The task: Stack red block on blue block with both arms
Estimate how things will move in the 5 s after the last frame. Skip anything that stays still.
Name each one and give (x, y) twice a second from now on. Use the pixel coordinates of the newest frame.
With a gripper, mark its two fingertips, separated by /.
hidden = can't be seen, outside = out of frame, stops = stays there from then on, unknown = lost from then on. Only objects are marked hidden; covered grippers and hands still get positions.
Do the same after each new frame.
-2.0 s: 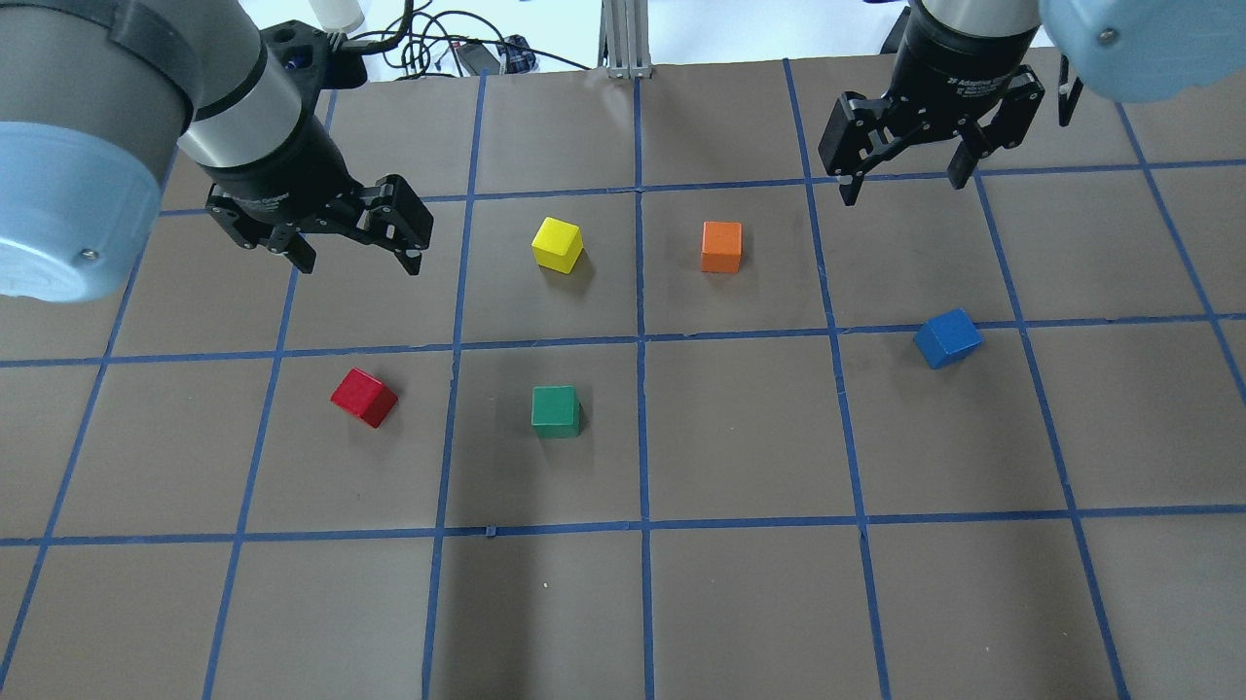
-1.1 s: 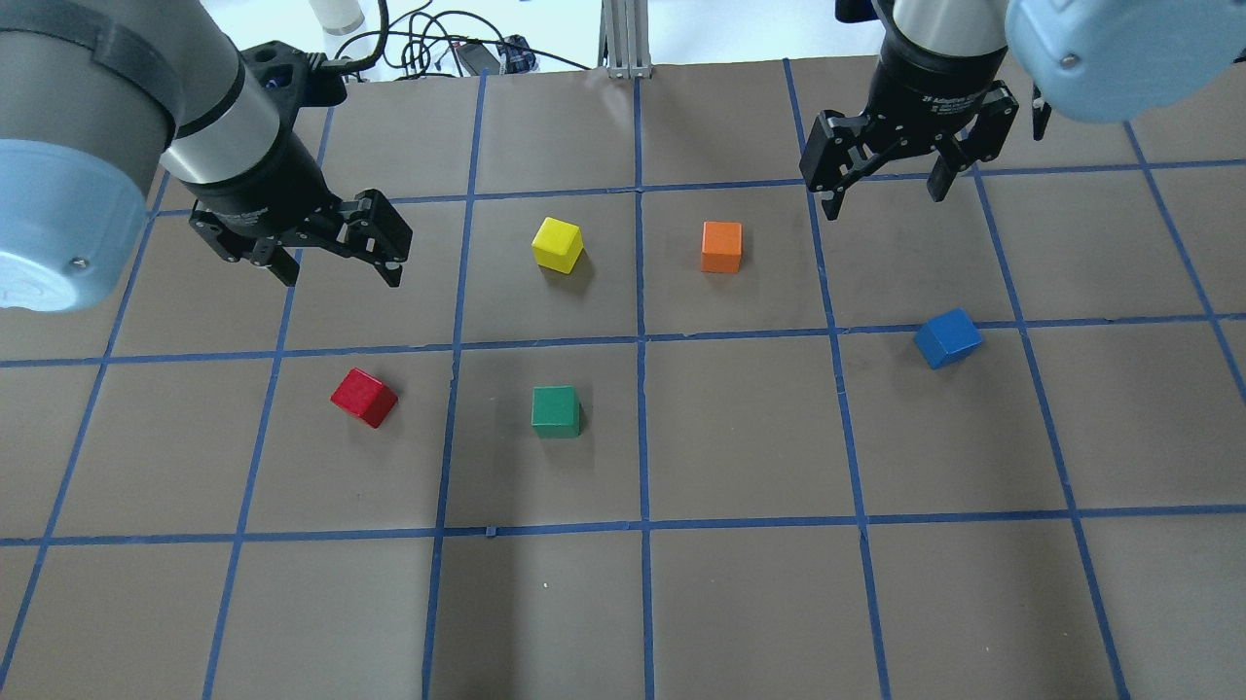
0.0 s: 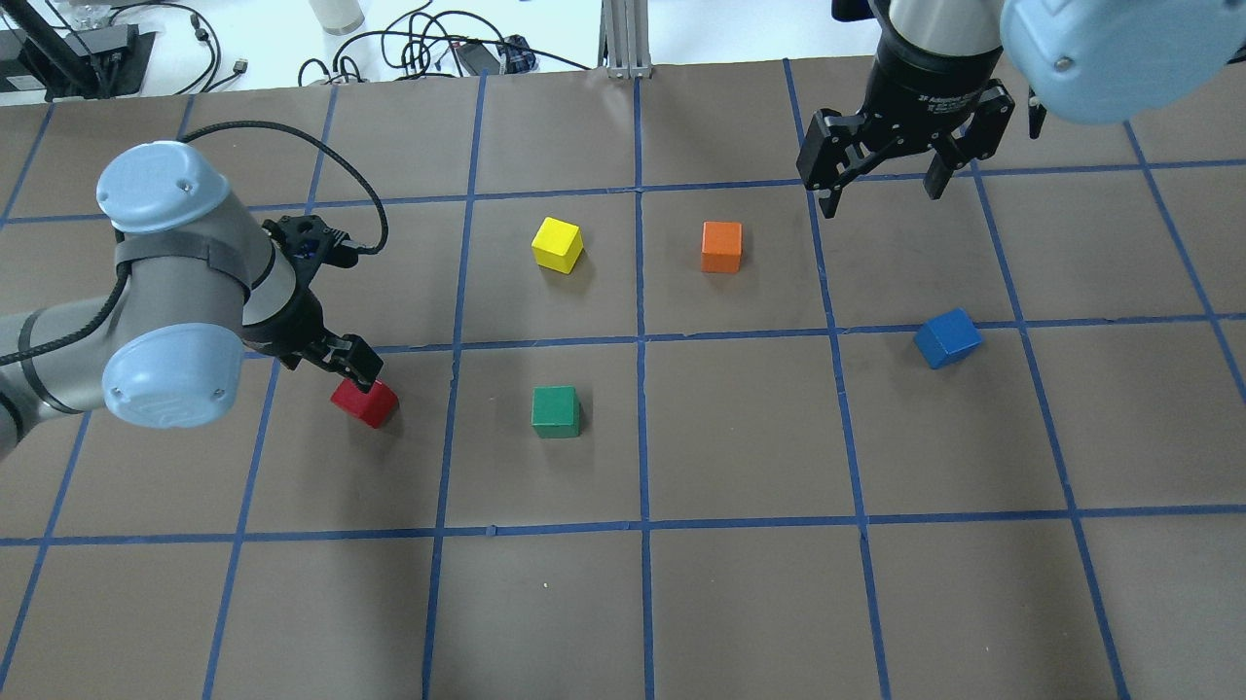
red block: (364, 397) (362, 396) (357, 387) (424, 330) (502, 301) (616, 285) (684, 325) (703, 354) stops
robot's left gripper: (309, 371)/(373, 394) (328, 376)/(386, 397) (335, 385)/(372, 400) (387, 338)/(428, 346) (528, 290)/(571, 289) (629, 289)/(671, 289) (672, 329)/(713, 332) (679, 353)/(720, 357) (652, 337)/(724, 344) (490, 256)/(568, 260) (321, 195)/(410, 193)
robot's right gripper: (830, 209)/(926, 192) (830, 211)/(926, 194) (830, 211)/(926, 194) (830, 212)/(927, 196) (830, 214)/(927, 197) (830, 214)/(927, 197) (831, 214)/(927, 197) (830, 212)/(926, 195) (830, 214)/(927, 197) (819, 244)/(913, 232) (747, 274)/(832, 272)

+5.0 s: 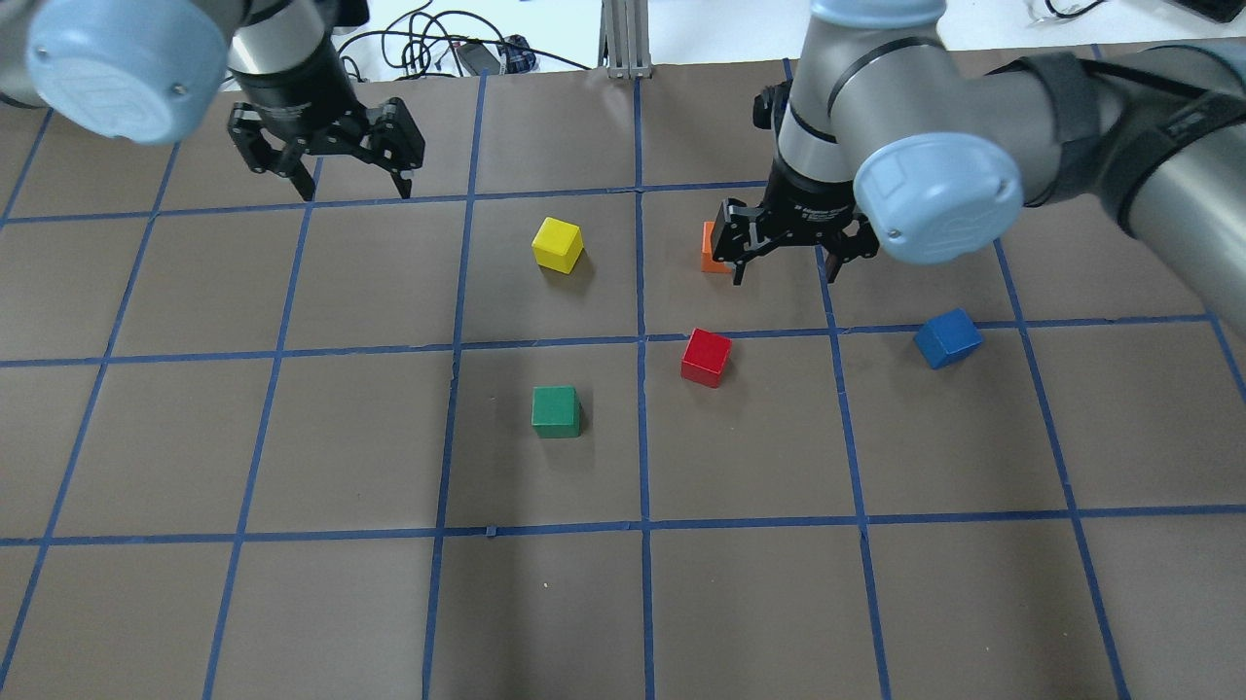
red block: (707, 356) (707, 356) (707, 356) (707, 356) (707, 356) (707, 355) (710, 348) (780, 327) (873, 302) (954, 290) (959, 310)
robot's left gripper: (314, 193)/(403, 191) (284, 212)/(380, 206) (328, 243)/(423, 240) (335, 257)/(429, 255) (335, 265)/(428, 263) (338, 277)/(431, 275) (340, 282)/(432, 281) stops
robot's right gripper: (741, 276)/(826, 274) (694, 303)/(773, 302) (688, 320)/(763, 322) (678, 331)/(750, 335) (664, 347)/(733, 351) (669, 356)/(735, 360) (686, 366)/(727, 368) (736, 330)/(780, 328) (849, 305)/(893, 295) (935, 308)/(976, 291) (944, 330)/(984, 314)

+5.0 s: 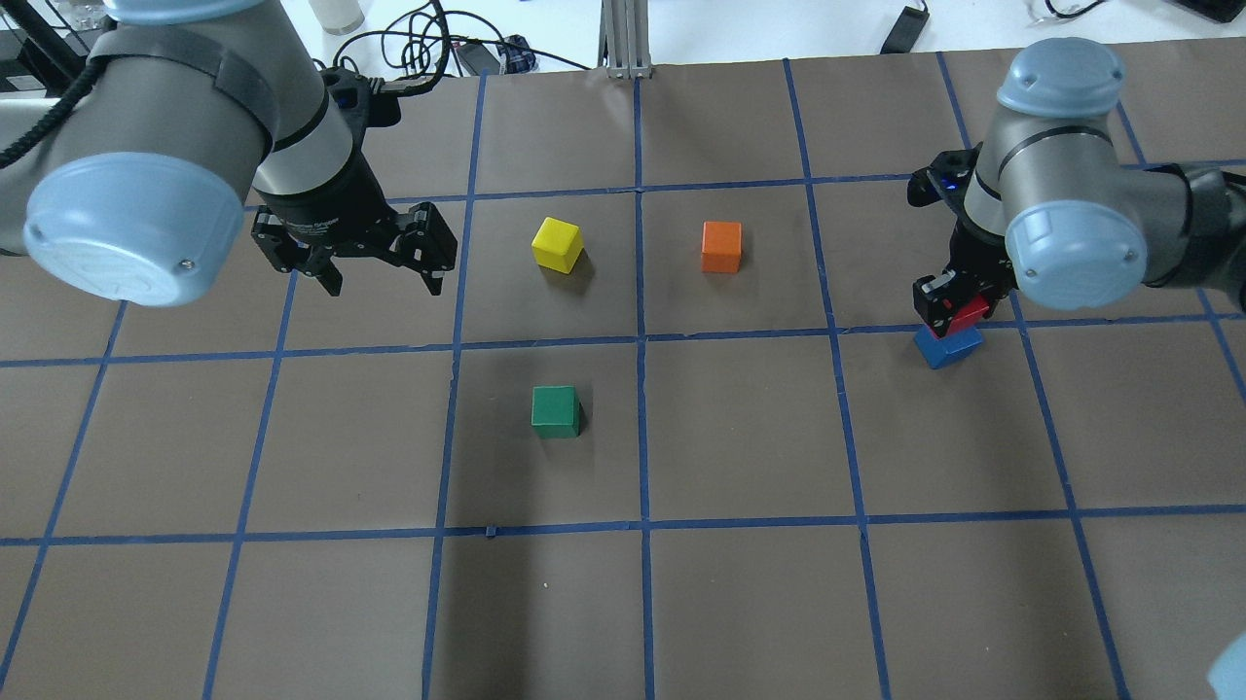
robot's left gripper: (342, 288)/(434, 287) (342, 288)/(434, 287) (344, 290)/(435, 289) (344, 292)/(435, 291) (344, 292)/(435, 291) (345, 293)/(436, 292) (344, 289)/(436, 288) (328, 273)/(425, 273) stops
robot's right gripper: (945, 331)/(985, 314) (950, 340)/(989, 322) (948, 342)/(990, 323) (946, 337)/(1000, 312) (945, 315)/(1014, 284) (892, 268)/(970, 242) (794, 242)/(885, 220) (785, 225)/(877, 208) (779, 232)/(872, 219) (770, 234)/(864, 223) (768, 234)/(862, 225)

